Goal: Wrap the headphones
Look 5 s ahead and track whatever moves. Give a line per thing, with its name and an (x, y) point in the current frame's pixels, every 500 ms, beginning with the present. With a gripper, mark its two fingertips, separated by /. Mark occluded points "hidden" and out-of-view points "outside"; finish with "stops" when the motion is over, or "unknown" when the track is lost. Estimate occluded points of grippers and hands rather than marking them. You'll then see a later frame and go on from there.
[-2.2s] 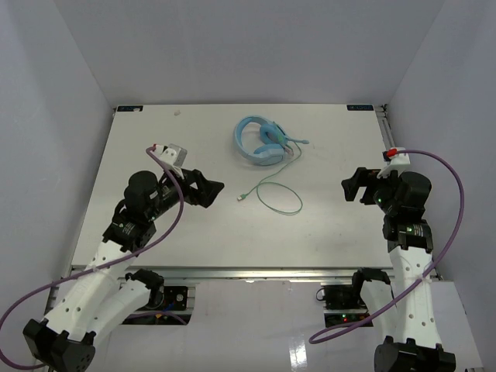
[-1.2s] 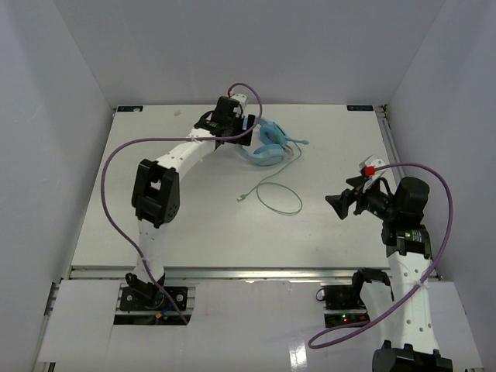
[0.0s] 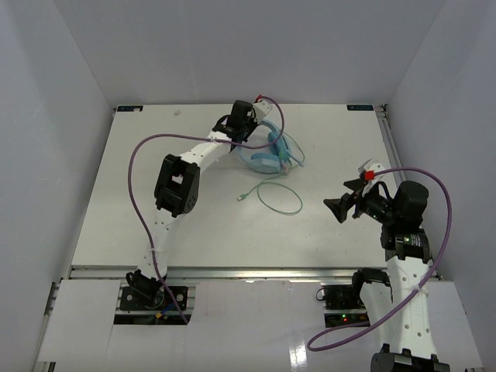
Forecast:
light blue headphones: (265, 147) (244, 157) (229, 173) (228, 188) (233, 186) (234, 181) (229, 154) (207, 88) (206, 77) (200, 73) (195, 73)
green headphone cable: (277, 178) (274, 188) (271, 194) (270, 193) (271, 192) (271, 192) (267, 185) (244, 159) (216, 152) (204, 148) (203, 147)
robot's left gripper: (243, 128)/(245, 130) (226, 141)/(229, 142) (199, 182)/(202, 182) (196, 176)/(199, 176) (208, 164)/(210, 165) (216, 158)/(218, 160) (206, 134)/(209, 135) (183, 92)/(185, 90) (184, 90)/(186, 88) (173, 80)/(175, 78) (173, 82)/(175, 80)
robot's right gripper: (324, 199)/(343, 183) (322, 202)/(339, 185) (322, 198)/(338, 181) (311, 209)/(317, 182) (286, 179)/(285, 150) (254, 176)/(251, 149) (245, 194)/(242, 179) (235, 207)/(232, 196) (228, 209)/(225, 194) (214, 164)/(218, 149) (190, 154)/(189, 136)

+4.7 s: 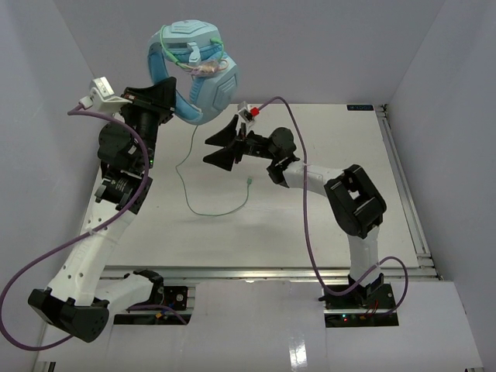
light blue headphones: (194, 71) (196, 74) (195, 72) (191, 64) (196, 64) (206, 84) (215, 123) (223, 156) (232, 166) (236, 163) (241, 145)
green headphone cable: (204, 146) (203, 147) (201, 144) (198, 141) (217, 137) (221, 140) (231, 157) (241, 170) (254, 162) (258, 147) (257, 145)
robot's left gripper: (171, 79)/(173, 77) (174, 84)/(176, 82) (175, 84)/(177, 82) (164, 71)/(166, 68) (155, 71)/(158, 69) (163, 85)/(167, 84) (179, 126)/(183, 126) (194, 139)/(197, 140) (206, 144)/(209, 146) (210, 140)/(213, 142) (210, 121)/(213, 123)
robot's right gripper: (203, 158)/(204, 141) (182, 157)/(181, 138) (162, 184)/(158, 174) (176, 196)/(175, 195) (213, 216)/(212, 215) (208, 179)/(208, 178) (250, 143)/(251, 143) (261, 118)/(261, 117) (266, 100)/(267, 98) (254, 106)/(255, 106) (247, 127)/(247, 126)

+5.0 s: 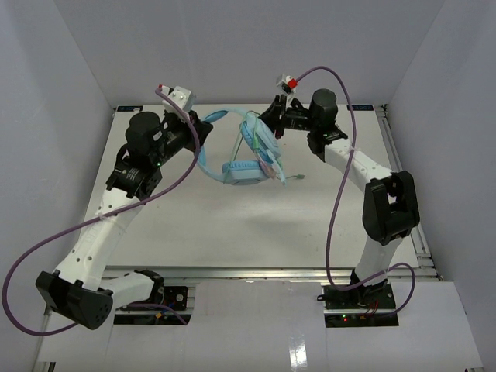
light blue headphones: (240, 147) (249, 107) (261, 87) (253, 55) (237, 44) (220, 76) (224, 132) (229, 167) (233, 181) (233, 187) (231, 192)
green headphone cable: (257, 147) (253, 119) (255, 114) (246, 95) (241, 90) (223, 93) (227, 134) (233, 169) (236, 183) (236, 189) (236, 195)
robot's left gripper: (210, 123)/(213, 125) (216, 86)/(219, 87) (229, 65)/(232, 66) (203, 37)/(207, 37) (183, 33)/(187, 33) (171, 68)/(175, 68) (188, 123)/(191, 124) (206, 149)/(209, 150) (211, 159)/(213, 160) (210, 166)/(212, 167) (208, 172)/(210, 174)
robot's right gripper: (248, 126)/(248, 125) (238, 137)/(238, 136) (214, 158)/(213, 158) (213, 187)/(212, 187) (221, 196)/(220, 196) (217, 174)/(217, 174) (238, 158)/(238, 158) (248, 145)/(248, 145) (251, 137)/(251, 137) (251, 147)/(252, 141) (254, 158)/(255, 146)

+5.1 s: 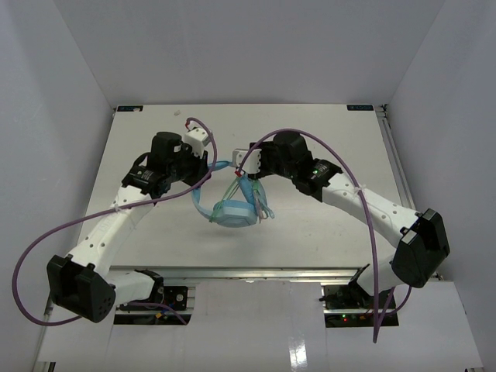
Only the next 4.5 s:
light blue headphones: (231, 194) (233, 197) (236, 192) (239, 178) (242, 162) (243, 158) stops
green headphone cable: (236, 196) (237, 197) (241, 191) (244, 177) (247, 160) (248, 155) stops
robot's left gripper: (208, 174)/(211, 175) (212, 177)/(214, 179) (214, 172)/(217, 174) (217, 157)/(220, 158) (219, 152)/(221, 153) (214, 152)/(216, 152) (209, 153)/(223, 153) (201, 136)/(222, 137) (206, 129)/(227, 133) (182, 167)/(203, 181)
robot's right gripper: (257, 160)/(258, 145) (260, 166)/(262, 143) (272, 171)/(274, 145) (291, 171)/(299, 145) (303, 179)/(319, 155) (302, 188)/(319, 165) (307, 186)/(325, 164) (313, 189)/(331, 169) (317, 185)/(337, 169) (327, 177)/(351, 168)

